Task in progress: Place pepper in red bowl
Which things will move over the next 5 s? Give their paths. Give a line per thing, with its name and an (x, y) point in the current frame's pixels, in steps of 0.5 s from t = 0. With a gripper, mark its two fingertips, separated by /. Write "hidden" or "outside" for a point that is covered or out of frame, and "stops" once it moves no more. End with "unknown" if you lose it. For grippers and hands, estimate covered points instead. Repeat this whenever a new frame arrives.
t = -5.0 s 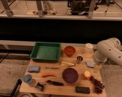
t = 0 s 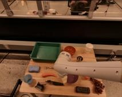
robot's right gripper: (64, 82)/(57, 69) (64, 81)/(57, 69) (63, 81)/(56, 68) (62, 81)/(55, 68) (62, 80)/(55, 67) (61, 79)/(54, 67) (60, 78)/(53, 66) (61, 77)/(54, 66) (59, 77)/(51, 66) (57, 77)/(50, 66) (57, 78)/(50, 66)

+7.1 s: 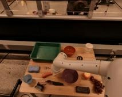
robot's right gripper: (54, 76)/(50, 71) (55, 77)/(50, 70) (53, 73)/(52, 71) (55, 74)/(52, 70) (57, 76)/(51, 68) (56, 74)/(49, 66) (57, 76)/(49, 66) (55, 77)/(47, 67) (53, 78)/(45, 68) (52, 79)/(46, 68) (51, 79)/(45, 68)

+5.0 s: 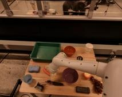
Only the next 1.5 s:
robot's right gripper: (51, 79)/(45, 68) (51, 80)/(44, 69) (52, 79)/(47, 69) (52, 78)/(48, 70)

